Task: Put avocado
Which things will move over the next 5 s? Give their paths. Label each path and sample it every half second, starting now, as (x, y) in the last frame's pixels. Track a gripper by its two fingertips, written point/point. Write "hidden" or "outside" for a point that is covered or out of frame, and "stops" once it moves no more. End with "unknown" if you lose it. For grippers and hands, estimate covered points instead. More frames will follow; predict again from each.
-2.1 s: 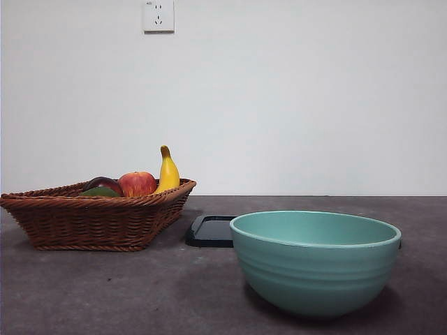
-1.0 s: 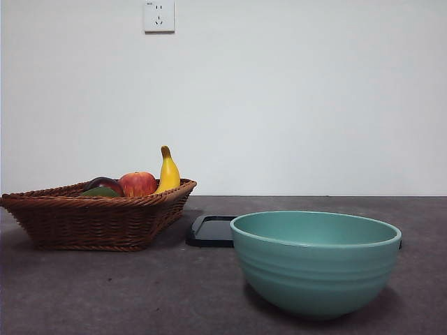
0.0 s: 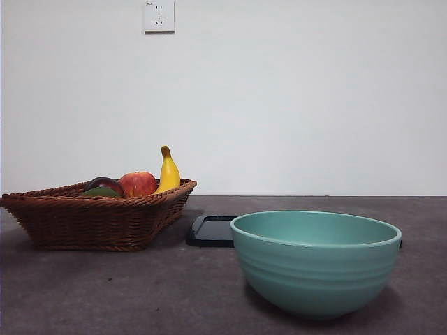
green avocado: (98, 207) (98, 207) (98, 207) (98, 207) (94, 207) (124, 151) (227, 118) (303, 217) (310, 250) (315, 255) (315, 255)
left gripper: outside outside (56, 124)/(106, 113) (75, 199)/(121, 199) (82, 212)/(114, 212) (115, 154)/(149, 152) (213, 121)/(257, 116) (288, 216)/(338, 219) (291, 229)/(344, 232) (247, 151)/(299, 142) (166, 41)/(209, 14)

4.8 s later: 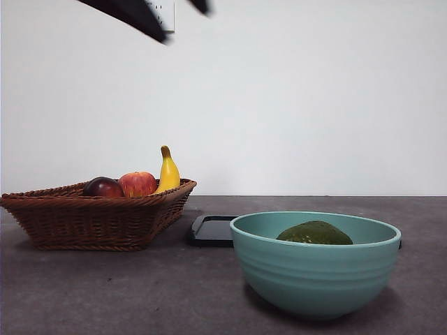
green avocado: (315, 255) (315, 255) (315, 255) (315, 254) (310, 244) (283, 203) (282, 205) stops
teal bowl: (315, 263) (315, 263) (315, 263) (316, 263) (310, 254) (283, 209) stops
right gripper: outside (412, 18)/(445, 19) (361, 136)/(395, 141) (333, 219)/(356, 225) (334, 228)/(342, 231) (315, 192)/(321, 194) (312, 196)/(316, 197) (305, 198)/(319, 201) (318, 71)/(341, 78) outside outside

